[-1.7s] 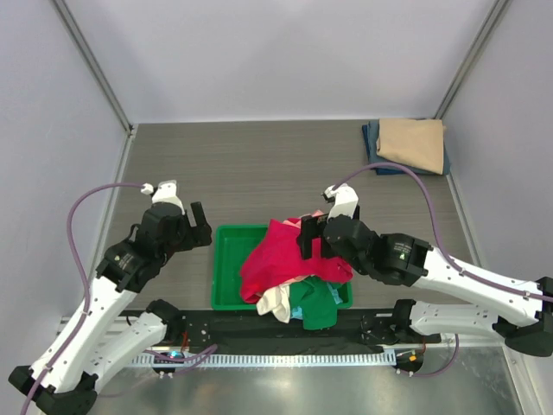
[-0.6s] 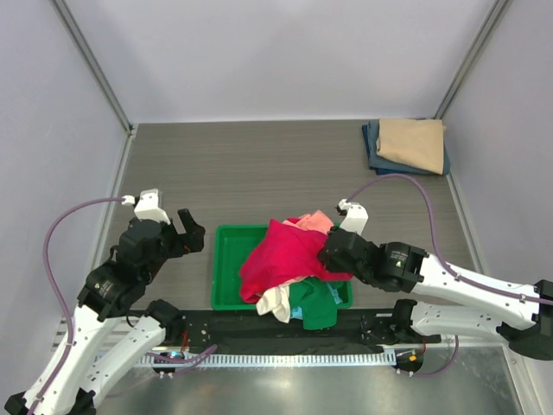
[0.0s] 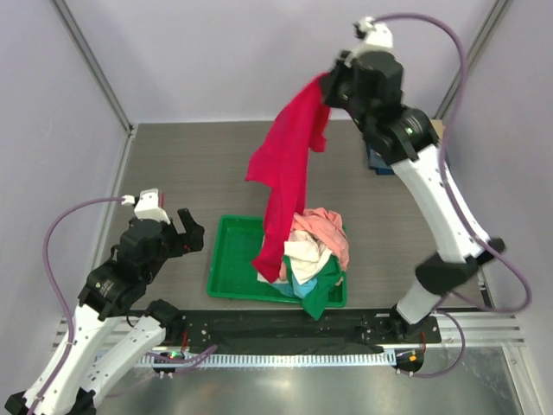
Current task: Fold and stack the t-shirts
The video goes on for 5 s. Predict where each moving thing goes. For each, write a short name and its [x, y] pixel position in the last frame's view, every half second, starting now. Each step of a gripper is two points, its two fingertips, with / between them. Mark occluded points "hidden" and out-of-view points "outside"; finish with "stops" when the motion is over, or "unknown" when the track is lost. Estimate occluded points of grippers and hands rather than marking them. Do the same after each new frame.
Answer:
red t-shirt: [289, 164] [300, 199] [304, 214] [304, 214] [299, 217] [276, 165] [251, 130] [248, 222] [249, 232] [247, 232] [282, 179]
green plastic bin: [278, 261] [278, 260] [278, 259] [278, 259] [278, 259] [275, 237] [271, 211] stops
salmon pink t-shirt: [321, 235] [314, 241] [311, 243] [311, 243] [311, 244] [298, 203] [283, 170] [282, 221] [280, 225] stops
cream t-shirt: [302, 258] [282, 266] [273, 269] [273, 269] [273, 269] [288, 242] [307, 212] [316, 210] stops
green t-shirt: [319, 287] [306, 291] [301, 292] [301, 292] [301, 292] [292, 266] [283, 238] [282, 240] hidden hidden hidden
light blue t-shirt: [298, 286] [292, 291] [289, 293] [289, 293] [289, 293] [281, 266] [272, 238] [271, 245] hidden hidden hidden
robot's right gripper: [320, 81]/[320, 81] [331, 176]/[353, 181] [296, 170]/[322, 175] [294, 200]/[320, 206] [294, 213]/[314, 216] [275, 147]/[275, 147] [272, 94]/[272, 94] [278, 194]/[299, 195] [259, 176]/[292, 168] [250, 199]/[272, 189] [248, 128]/[250, 127]

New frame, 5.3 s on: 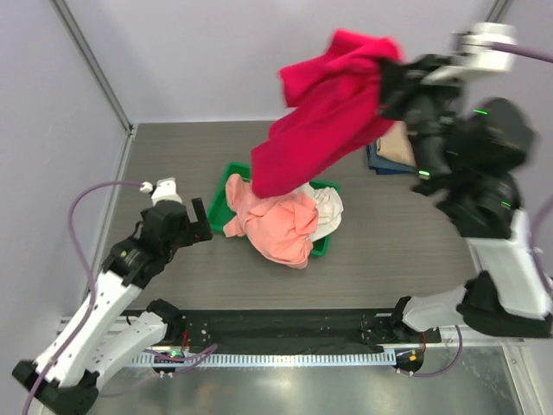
red t-shirt: [328, 111] [478, 187] [423, 181] [418, 199] [385, 202] [392, 207] [388, 212] [382, 217] [380, 219] [372, 220] [319, 187]
green plastic bin: [271, 209] [271, 209] [229, 178] [145, 178] [137, 182] stops
salmon pink t-shirt: [272, 221] [272, 220] [252, 188] [198, 170] [188, 170] [188, 171] [181, 172] [170, 168] [159, 165] [152, 169] [151, 169]
cream t-shirt: [314, 209] [314, 209] [264, 157] [159, 139] [145, 142] stops
robot's left gripper: [176, 229]/[208, 223] [199, 201]/[221, 194] [194, 195]/[195, 194] [131, 225]/[131, 223] [124, 228]/[134, 203] [188, 206]/[213, 192] [208, 197]/[232, 187] [215, 163]/[215, 163] [117, 123]/[117, 123] [105, 192]/[127, 173] [138, 190]/[167, 172]
robot's right gripper: [384, 58]/[386, 58] [525, 103]/[527, 104] [475, 125]/[477, 126] [432, 135]/[434, 136] [406, 149]/[408, 149] [403, 153]/[405, 153] [407, 158]/[409, 158] [401, 163]/[403, 163] [388, 167]/[390, 167] [394, 172]/[396, 172] [304, 152]/[305, 151]

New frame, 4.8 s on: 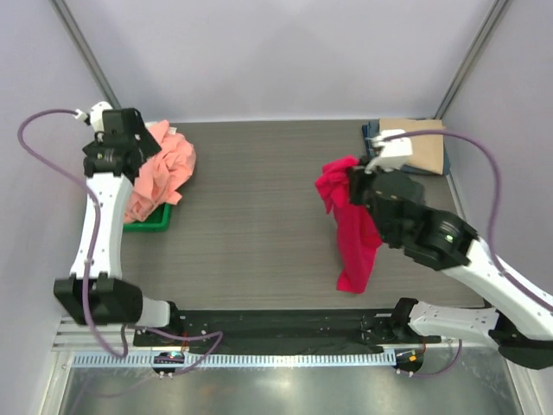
red t-shirt: [356, 218] [271, 155] [295, 219] [298, 228] [298, 228] [298, 228] [303, 222] [309, 219] [329, 226] [330, 232] [328, 232]
robot's left gripper: [118, 170]/[146, 150] [143, 208]/[172, 191] [149, 221]/[178, 205] [162, 231]/[189, 217] [164, 230]/[192, 216] [165, 229]/[193, 216] [165, 229]/[193, 216] [167, 230]/[193, 217] [205, 236]/[230, 228] [232, 259]/[254, 251] [262, 240]/[263, 240]
robot's right gripper: [347, 169]/[349, 169] [303, 93]/[305, 92] [355, 209]/[387, 218] [294, 210]/[323, 209] [278, 202]/[301, 197] [291, 203]/[292, 202] [294, 179]/[294, 179] [329, 140]/[329, 140] [423, 161]/[423, 161] [393, 172]/[393, 172] [393, 173]/[393, 173]

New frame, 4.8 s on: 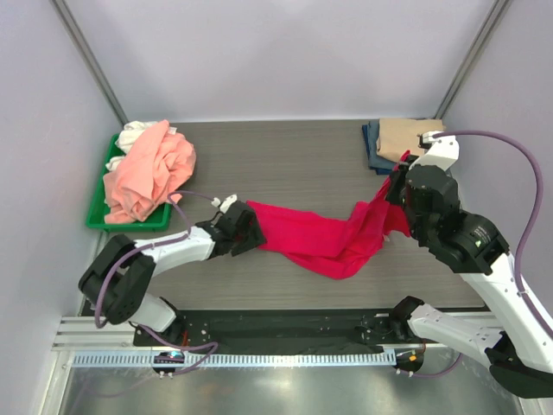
red t-shirt: [330, 232] [324, 232] [326, 233] [343, 244] [292, 273] [292, 275] [292, 275] [286, 269] [282, 266] [281, 259] [277, 227]
robot's left gripper: [248, 247]/[265, 240] [265, 223]/[265, 223] [218, 200]/[218, 200] [194, 149]/[196, 148] [190, 211]/[214, 192] [199, 237]/[215, 224] [215, 233]/[220, 230] [201, 199]/[201, 199] [182, 208]/[182, 208] [175, 200]/[175, 200] [179, 158]/[179, 158]
robot's right gripper: [394, 173]/[394, 173] [397, 172]/[397, 172] [458, 177]/[458, 177] [442, 99]/[442, 99] [337, 168]/[369, 169] [335, 187]/[366, 189] [335, 185]/[365, 187] [327, 183]/[354, 186] [324, 191]/[340, 195] [331, 189]/[331, 189] [353, 143]/[353, 143]

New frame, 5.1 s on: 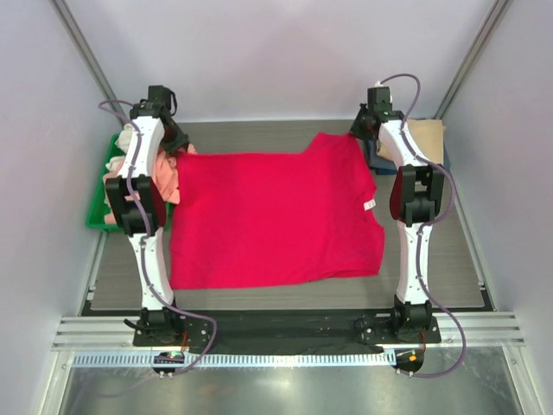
red t-shirt: [276, 215] [276, 216] [276, 216] [276, 216] [276, 216] [275, 216] [275, 215] [278, 219] [283, 225] stops
robot's left gripper: [179, 156]/[186, 151] [170, 169]/[193, 154] [182, 233]/[207, 222] [184, 247]/[208, 236] [186, 246]/[210, 235] [186, 246]/[210, 235] [186, 245]/[209, 234] [185, 253]/[208, 240] [190, 279]/[212, 265] [188, 291]/[209, 275] [194, 288]/[207, 279]
robot's right gripper: [349, 134]/[352, 135] [348, 150]/[368, 158] [356, 226]/[376, 237] [358, 269]/[364, 273] [359, 270]/[372, 277] [359, 261]/[366, 265] [359, 260]/[359, 260] [371, 259]/[371, 259] [354, 272]/[370, 281] [347, 289]/[362, 295] [341, 283]/[359, 287]

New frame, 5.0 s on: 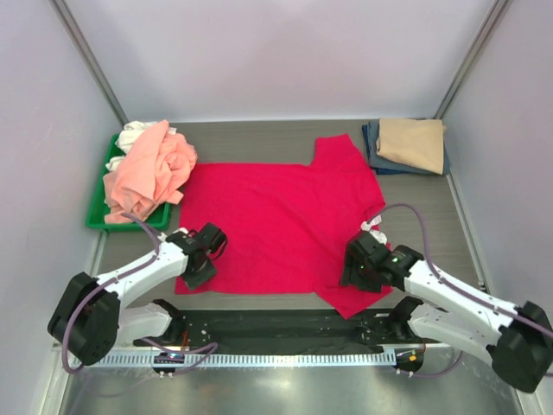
robot's left gripper: [197, 285]/[206, 279] [202, 266]/[202, 266] [198, 268]/[207, 260] [195, 276]/[210, 263] [187, 288]/[207, 270] [183, 293]/[198, 270] [184, 294]/[196, 280] [187, 275]/[187, 275] [188, 253]/[188, 253] [193, 258]/[193, 258] [191, 259]/[191, 259]
robot's right gripper: [340, 284]/[359, 288] [333, 299]/[351, 301] [339, 308]/[358, 315] [352, 308]/[352, 308] [348, 291]/[348, 291] [347, 280]/[347, 280] [343, 282]/[351, 283] [339, 285]/[351, 286] [334, 296]/[351, 299] [324, 306]/[343, 309] [329, 310]/[329, 310]

